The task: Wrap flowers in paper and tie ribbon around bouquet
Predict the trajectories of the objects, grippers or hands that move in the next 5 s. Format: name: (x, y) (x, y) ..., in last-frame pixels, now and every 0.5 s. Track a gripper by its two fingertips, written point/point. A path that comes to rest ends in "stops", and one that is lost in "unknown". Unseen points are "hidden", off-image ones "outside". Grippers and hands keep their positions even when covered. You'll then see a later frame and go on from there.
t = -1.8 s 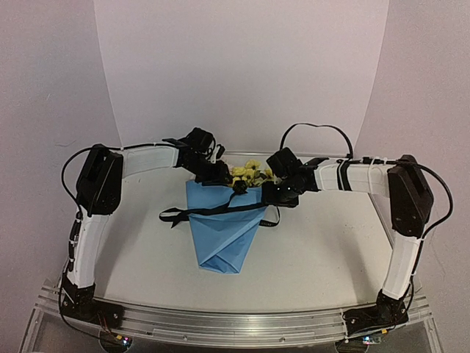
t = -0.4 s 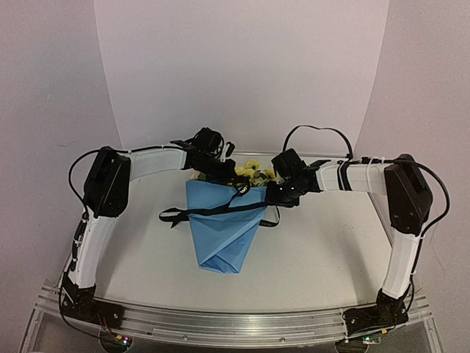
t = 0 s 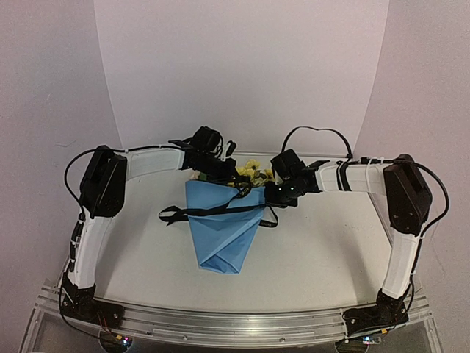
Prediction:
left gripper: (250, 179)/(248, 183) (252, 180)/(250, 184) (253, 179)/(251, 182) (254, 185)/(252, 189) (255, 192)/(252, 195) (256, 198)/(253, 202) (256, 199)/(252, 202) (256, 199)/(252, 202) (254, 198)/(251, 201) stops
right gripper: (265, 201)/(267, 204) (267, 196)/(269, 199) (259, 196)/(262, 200) (259, 193)/(261, 198) (258, 190)/(261, 197) (257, 187)/(260, 195) (262, 198)/(264, 209) (267, 210)/(269, 224) (265, 198)/(267, 212) (258, 189)/(260, 200) (250, 189)/(252, 198)

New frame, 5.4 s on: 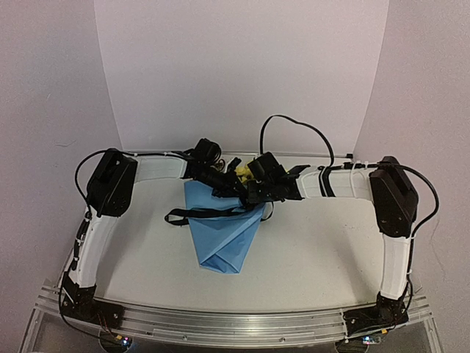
left gripper: (249, 196)/(246, 199) (250, 198)/(247, 201) (249, 197)/(246, 201) (248, 199)/(245, 202) (247, 197)/(242, 202) (245, 193)/(237, 200) (237, 185)/(229, 194) (230, 183)/(222, 191) (232, 189)/(224, 195) (234, 191)/(229, 196) (235, 193)/(231, 197)
right gripper: (248, 197)/(250, 204) (252, 191)/(255, 199) (244, 189)/(248, 196) (242, 199)/(246, 206) (241, 194)/(245, 201) (240, 189)/(244, 196) (237, 185)/(241, 192) (234, 188)/(239, 195) stops

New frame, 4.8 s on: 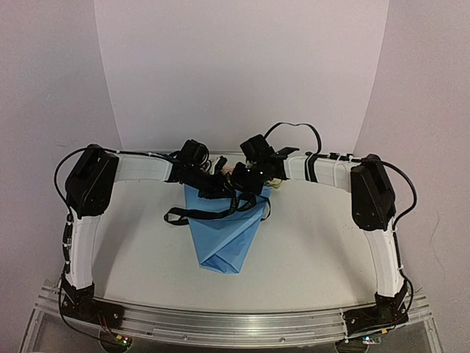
left gripper: (235, 192)/(231, 196) (234, 193)/(231, 197) (231, 190)/(228, 194) (232, 191)/(229, 195) (231, 193)/(228, 197) (226, 190)/(223, 194) (208, 195)/(204, 200) (190, 209)/(184, 216) (190, 210)/(184, 218) (189, 211)/(184, 217) (185, 209)/(182, 213)
right gripper: (231, 183)/(236, 189) (236, 190)/(240, 196) (238, 192)/(242, 197) (236, 191)/(240, 197) (238, 190)/(242, 195) (245, 193)/(248, 196) (249, 198)/(252, 202) stops

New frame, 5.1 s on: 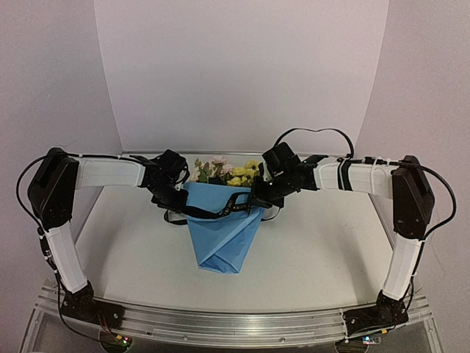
black printed ribbon: (223, 211) (224, 210) (224, 209) (224, 208) (223, 207) (223, 207) (223, 206) (223, 206) (222, 202) (221, 195) (221, 193)
left gripper: (184, 208)/(181, 212) (187, 209)/(183, 213) (191, 210)/(186, 215) (192, 210)/(187, 215) (191, 206)/(186, 210) (191, 204)/(187, 208) (192, 204)/(188, 208) (193, 204)/(189, 207) (185, 195)/(182, 199) (168, 177)/(166, 182) (153, 172)/(151, 177)
right gripper: (250, 198)/(253, 202) (250, 198)/(253, 203) (250, 199)/(253, 204) (250, 199)/(253, 204) (250, 199)/(253, 204) (250, 199)/(253, 203) (250, 199)/(253, 203) (251, 198)/(254, 202) (256, 196)/(259, 201) (268, 192)/(270, 197) (283, 189)/(285, 193)

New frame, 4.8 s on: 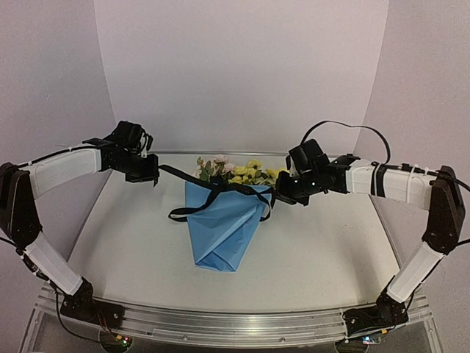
black printed ribbon: (220, 191) (222, 195) (225, 198) (228, 202) (228, 204) (228, 204) (232, 204) (229, 204) (224, 204) stops
left gripper: (159, 168)/(157, 172) (146, 178)/(145, 182) (134, 187)/(133, 192) (122, 197)/(121, 202) (110, 199)/(109, 203) (131, 192)/(130, 197) (142, 192)/(143, 202) (148, 188)/(149, 196) (178, 172)/(183, 184) (186, 204)/(191, 215) (195, 207)/(199, 217)
right gripper: (274, 190)/(276, 195) (293, 186)/(295, 191) (312, 182)/(314, 187) (332, 178)/(333, 182) (341, 190)/(343, 194) (327, 197)/(328, 201) (306, 178)/(304, 191) (266, 181)/(266, 195) (260, 208)/(262, 222) (249, 220)/(261, 231) (243, 218)/(256, 228)

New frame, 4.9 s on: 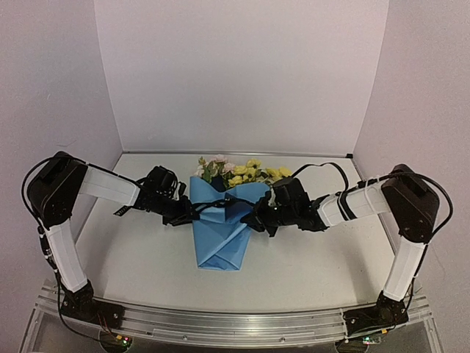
black printed ribbon: (222, 204) (221, 205) (221, 206) (221, 206) (221, 206) (222, 207) (221, 208) (222, 208) (225, 211) stops
left gripper: (195, 207)/(199, 218) (196, 207)/(201, 216) (207, 205)/(210, 212) (222, 206)/(225, 213) (229, 202)/(231, 210) (239, 180)/(230, 186) (244, 194)/(233, 201) (248, 191)/(242, 198) (249, 191)/(245, 194) (247, 188)/(243, 191) (243, 185)/(240, 189)
right gripper: (242, 219)/(255, 229) (248, 211)/(262, 223) (252, 199)/(261, 210) (246, 192)/(250, 201) (244, 194)/(248, 202) (247, 198)/(250, 204) (247, 198)/(251, 204) (248, 199)/(252, 204) (255, 203)/(258, 208) (258, 206)/(261, 211) (258, 208)/(261, 213)

